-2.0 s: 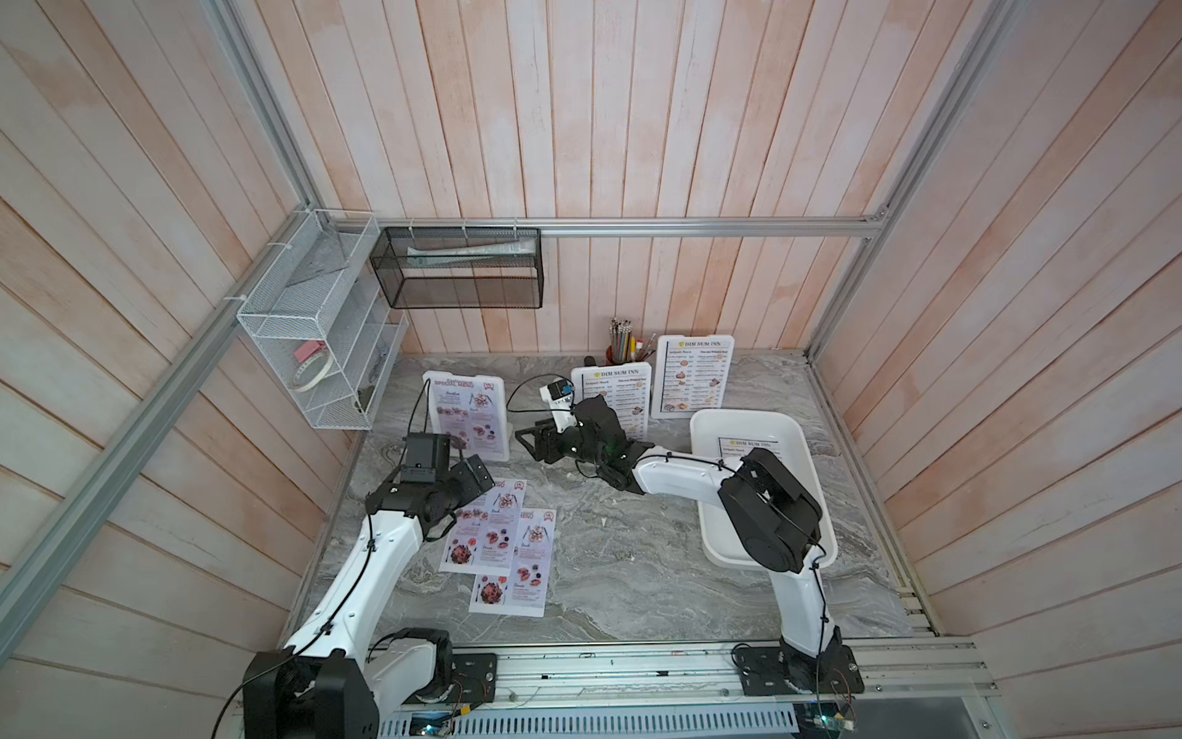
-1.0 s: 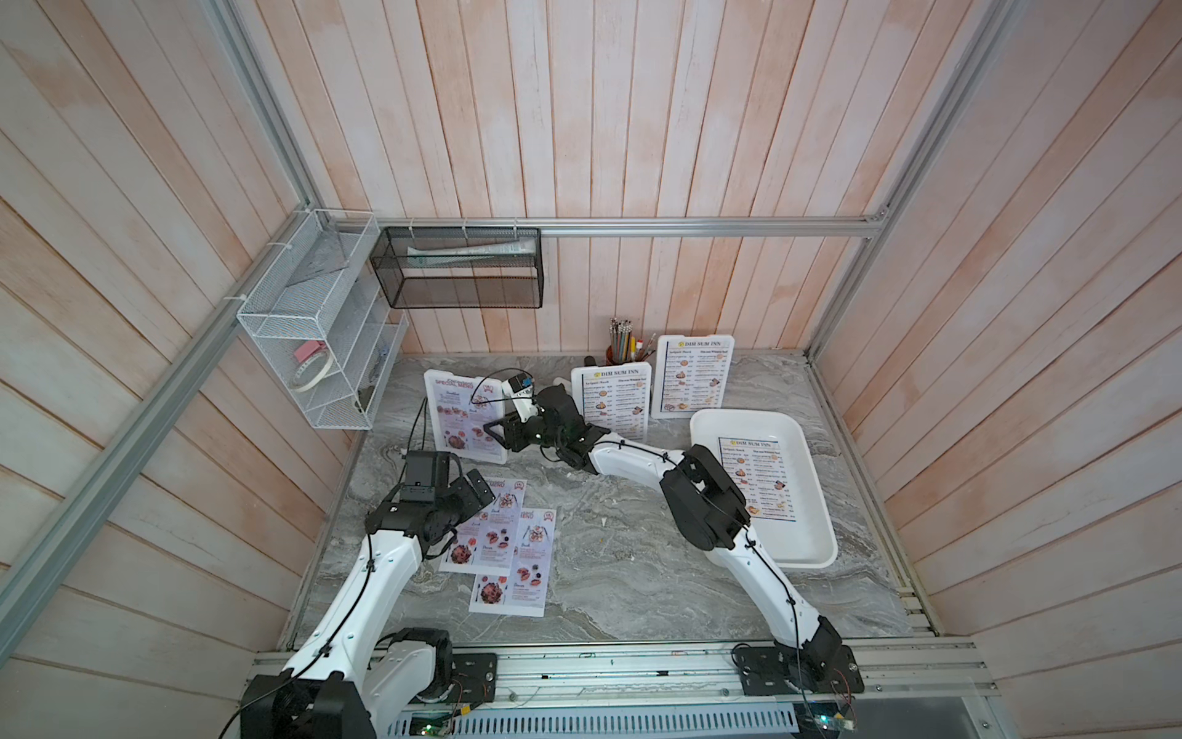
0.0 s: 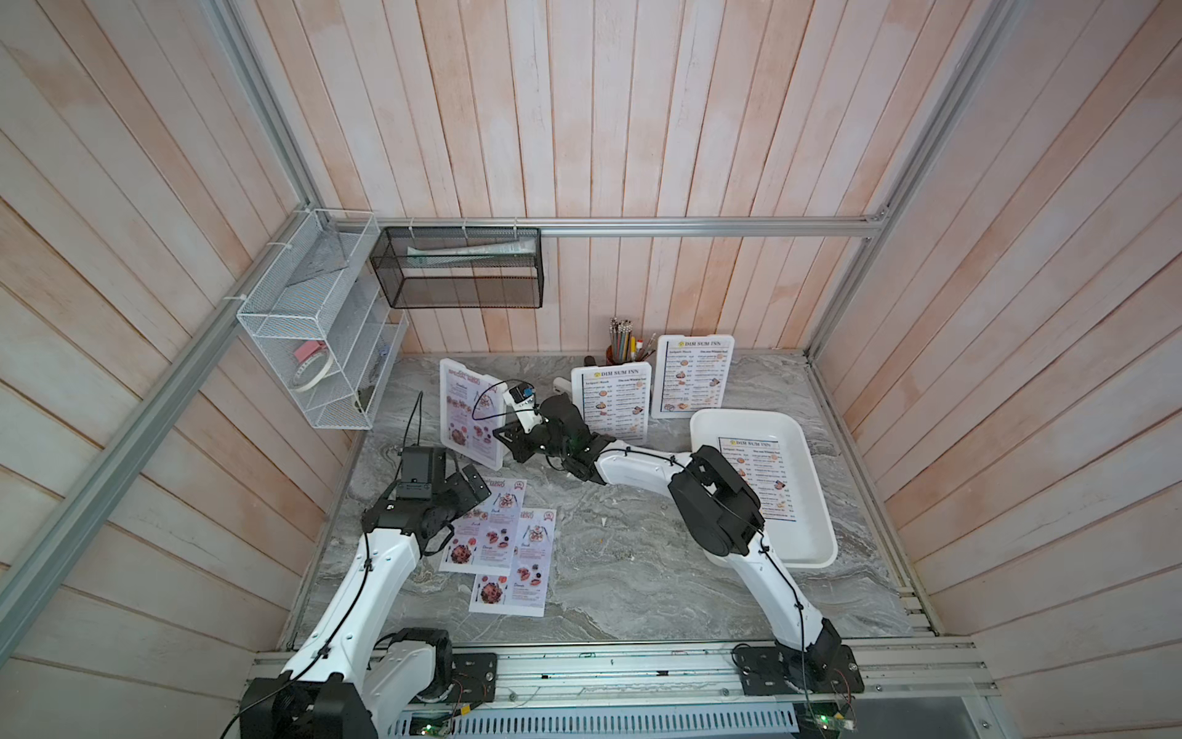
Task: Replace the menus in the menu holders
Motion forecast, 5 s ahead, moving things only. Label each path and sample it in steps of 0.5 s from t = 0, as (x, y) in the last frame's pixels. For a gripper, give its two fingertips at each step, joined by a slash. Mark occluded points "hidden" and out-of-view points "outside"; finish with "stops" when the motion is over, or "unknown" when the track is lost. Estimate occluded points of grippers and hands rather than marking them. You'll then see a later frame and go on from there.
clear acrylic menu holder: (473, 414) (486, 418) (552, 467) (592, 481) stops
pink menu sheet: (473, 414) (486, 418) (552, 467) (592, 481) stops
robot's left gripper: (442, 510)/(482, 482) (417, 481)/(459, 452) (413, 472)/(456, 445) (431, 471)/(474, 448) (433, 467)/(477, 445) (471, 467)/(514, 454) (527, 468)/(567, 462) (528, 459)/(568, 453) (510, 462)/(553, 456) (498, 460)/(542, 452) (481, 459)/(525, 449)
robot's right gripper: (491, 433)/(494, 430) (511, 438)/(514, 435) (583, 497)/(586, 494) (614, 503)/(619, 500) (613, 506)/(623, 499) (630, 470)/(648, 462) (624, 420)/(637, 416) (600, 431)/(609, 428) (599, 439)/(606, 437) (599, 442)/(603, 440) (599, 445)/(600, 445)

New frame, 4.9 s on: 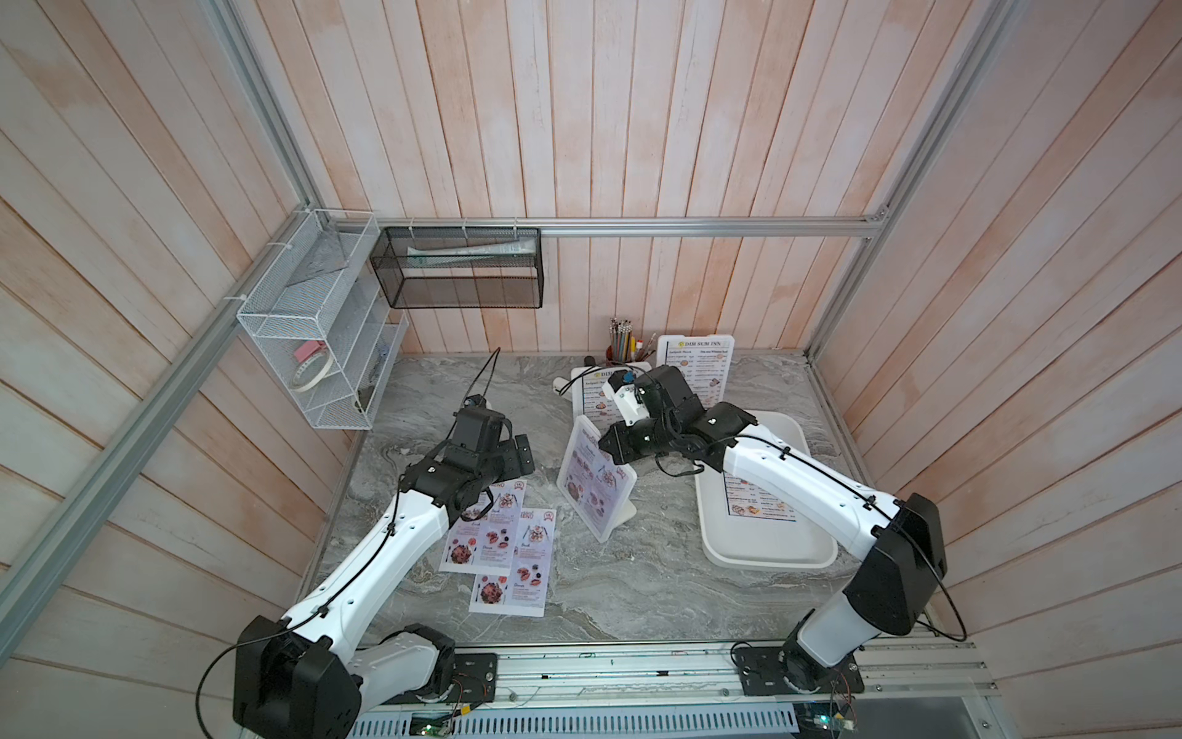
pink menu sheet: (597, 479) (593, 479) (595, 481) (597, 484) (597, 484) (597, 482) (604, 442) (609, 414) (602, 464) stops
robot's left gripper: (483, 459)/(528, 449) (479, 460)/(524, 450) (479, 460)/(524, 450) (479, 460)/(524, 450) (479, 460)/(524, 450) (479, 460)/(524, 450) (472, 455)/(517, 444) (428, 460)/(470, 437) stops
robot's right gripper: (599, 445)/(600, 444) (601, 441)/(602, 441) (603, 443)/(605, 443) (602, 442)/(606, 441) (603, 446)/(606, 446) (604, 444)/(605, 444) (607, 404)/(608, 404) (549, 400)/(550, 400) (500, 435)/(506, 430) (617, 424)/(633, 421) (613, 430)/(614, 430)

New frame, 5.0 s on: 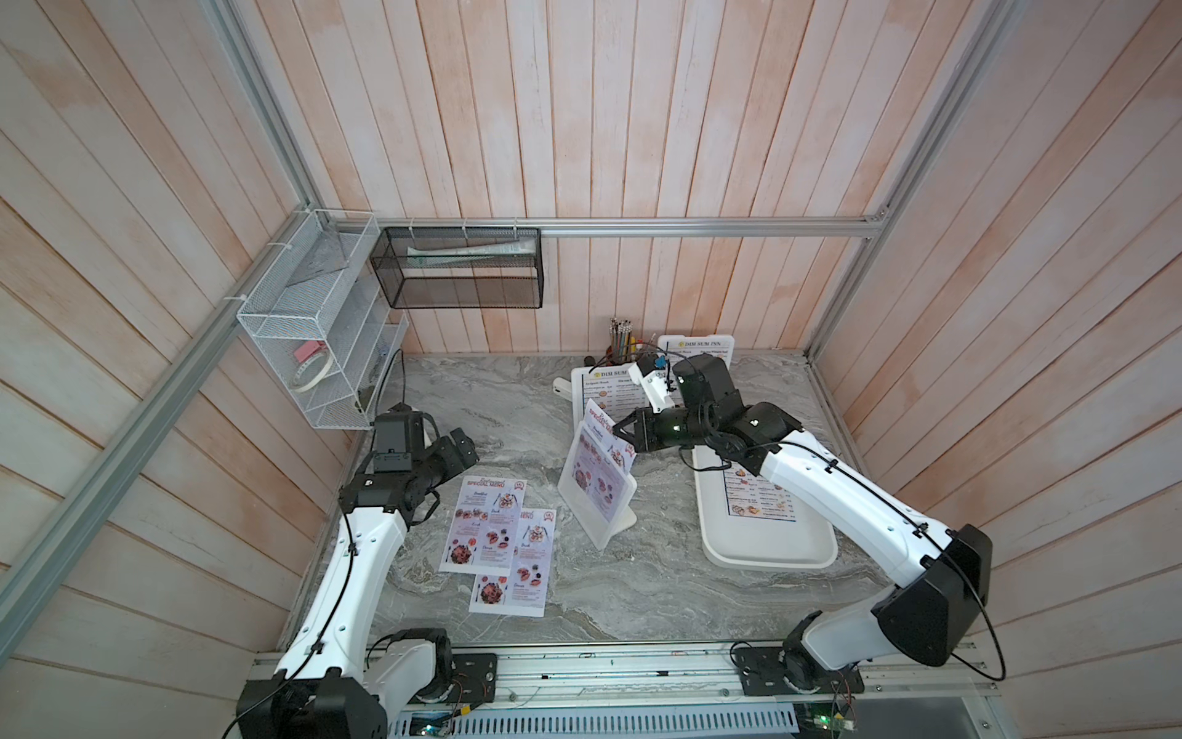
pink menu sheet: (602, 462) (606, 419) (591, 391) (538, 458) (495, 514) (489, 525) stops
robot's left gripper: (432, 468)/(472, 444) (437, 467)/(477, 444) (432, 464)/(474, 441) (403, 462)/(447, 435) (400, 463)/(443, 435) (420, 454)/(463, 431) (554, 430)/(602, 431) (636, 467)/(687, 483) (631, 455)/(683, 471) (622, 443)/(673, 457) (613, 438)/(664, 453)
robot's right gripper: (613, 430)/(614, 430) (614, 406)/(614, 406) (569, 369)/(570, 369) (498, 445)/(498, 445) (510, 462)/(512, 461) (516, 413)/(528, 405) (684, 411)/(709, 414) (766, 463)/(795, 482) (760, 464)/(789, 481) (742, 460)/(765, 476) (766, 460)/(806, 477)

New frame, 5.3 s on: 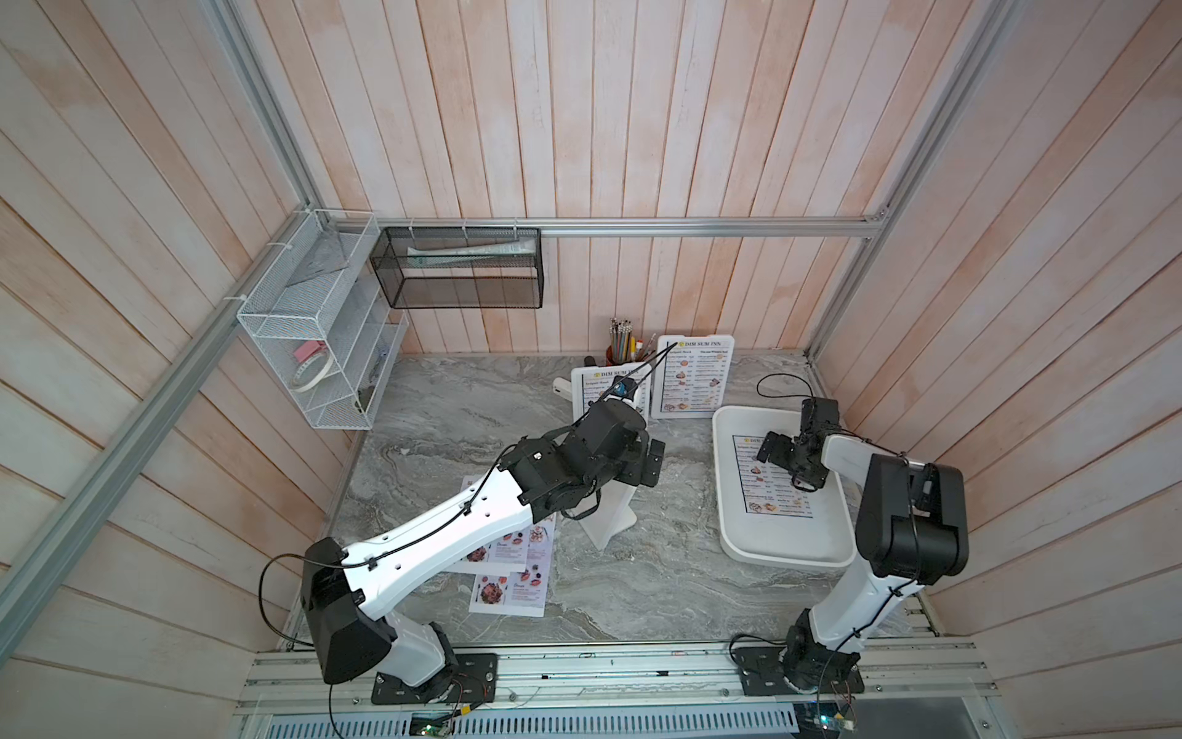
white dim sum menu sheet: (772, 475) (750, 475) (752, 479) (752, 479) (746, 475) (741, 479) (738, 481) (735, 483) (732, 484) (729, 483) (723, 478)
robot's left gripper: (608, 434)/(660, 449) (600, 428)/(652, 441) (601, 428)/(652, 442) (601, 428)/(652, 442) (618, 430)/(669, 446) (676, 468)/(716, 483) (700, 495)/(729, 502) (711, 505)/(733, 509) (717, 505)/(728, 507) (724, 509)/(725, 509) (728, 501)/(729, 501)
robot's right gripper: (761, 455)/(799, 473) (740, 451)/(771, 473) (745, 458)/(780, 478) (751, 457)/(788, 476) (730, 454)/(755, 470) (722, 458)/(741, 475) (720, 465)/(739, 482) (720, 465)/(739, 482) (721, 465)/(739, 482) (721, 466)/(740, 483) (736, 437)/(757, 455)

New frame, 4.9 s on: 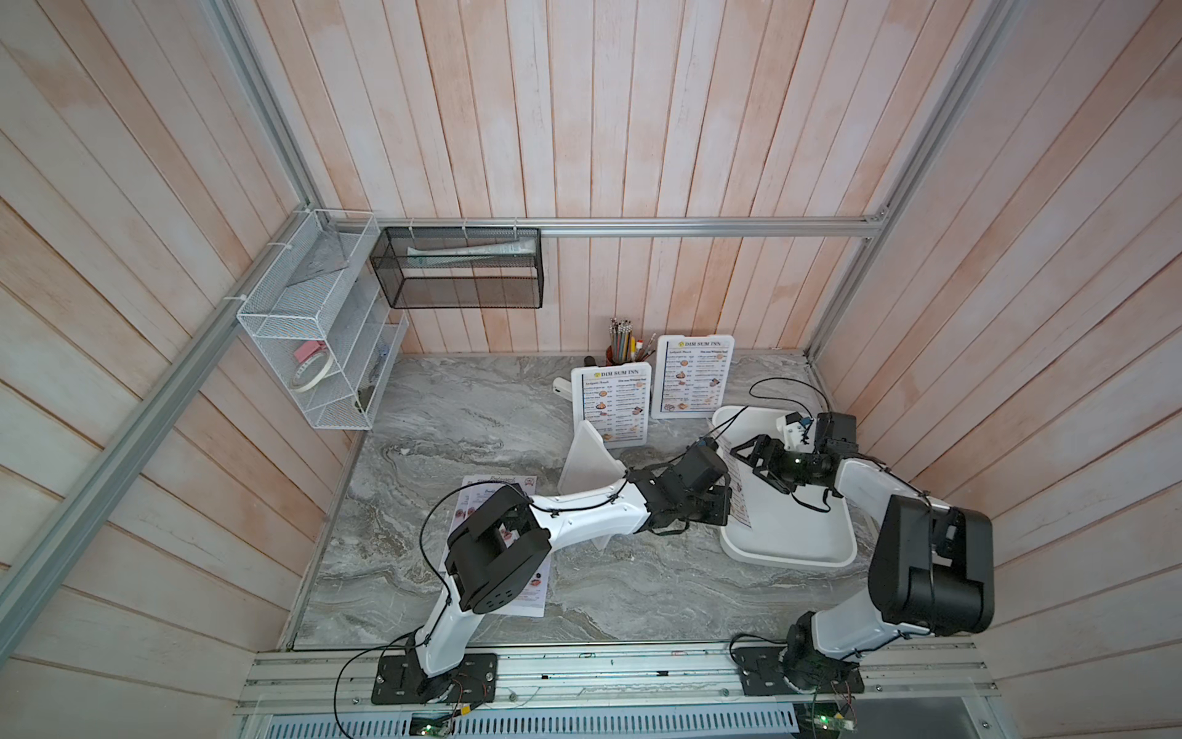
white dim sum menu sheet: (726, 482) (709, 462) (693, 441) (681, 426) (679, 428) (683, 436) (689, 434) (696, 430) (699, 434) (704, 425) (713, 403)
robot's left gripper: (726, 505)/(727, 506) (722, 445)/(722, 445) (674, 420)/(675, 420) (671, 430)/(672, 430) (669, 427)/(670, 427) (675, 432)/(675, 432) (672, 452)/(672, 452) (668, 455)/(668, 455) (664, 461)/(664, 461) (656, 457)/(656, 457) (635, 446)/(647, 447)
robot's right gripper: (732, 451)/(752, 470) (749, 386)/(763, 400) (724, 395)/(722, 417) (703, 391)/(696, 418) (702, 405)/(696, 433) (704, 406)/(696, 433) (727, 395)/(714, 418) (738, 396)/(722, 414) (733, 404)/(726, 412) (728, 409)/(727, 411) (733, 403)/(733, 403)

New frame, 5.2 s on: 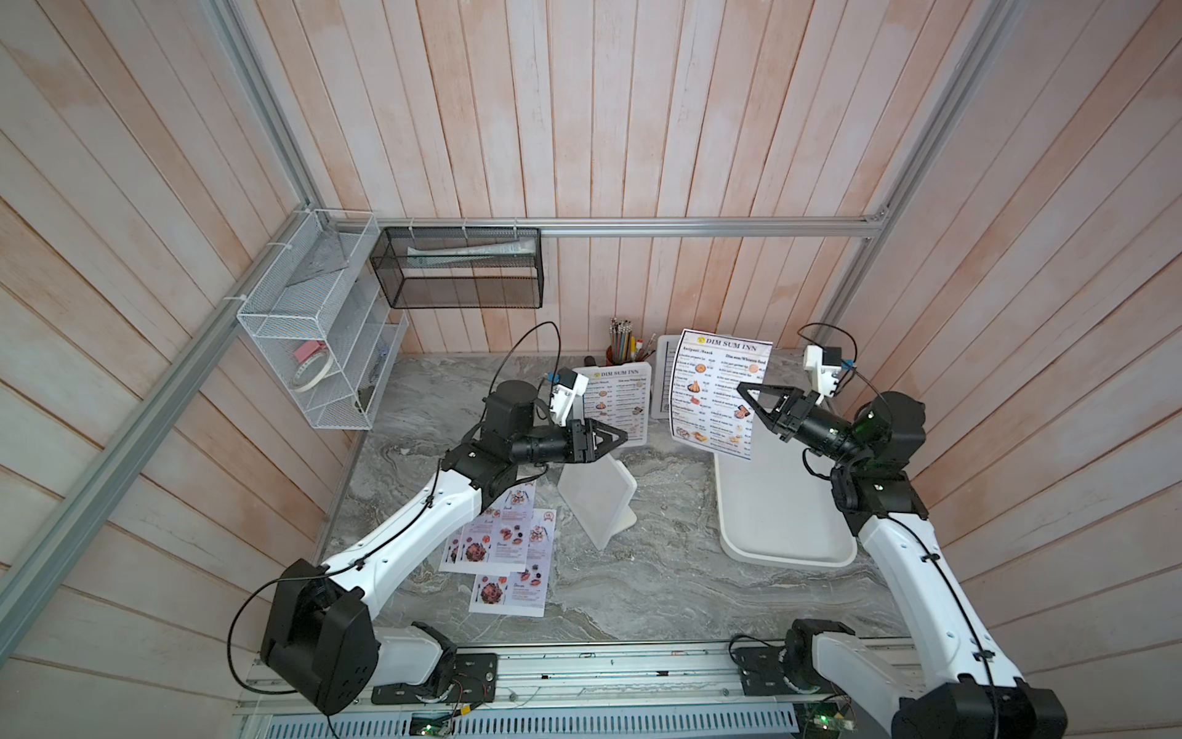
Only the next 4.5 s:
white dim sum menu sheet: (717, 394) (656, 403) (648, 406) (656, 403) (658, 408) (658, 414) stops
robot's left gripper: (611, 437)/(625, 436) (557, 458)/(566, 456) stops
robot's right gripper: (739, 385)/(739, 386) (678, 385)/(678, 385) (666, 391)/(666, 391) (676, 387)/(676, 387) (674, 397)/(674, 397) stops

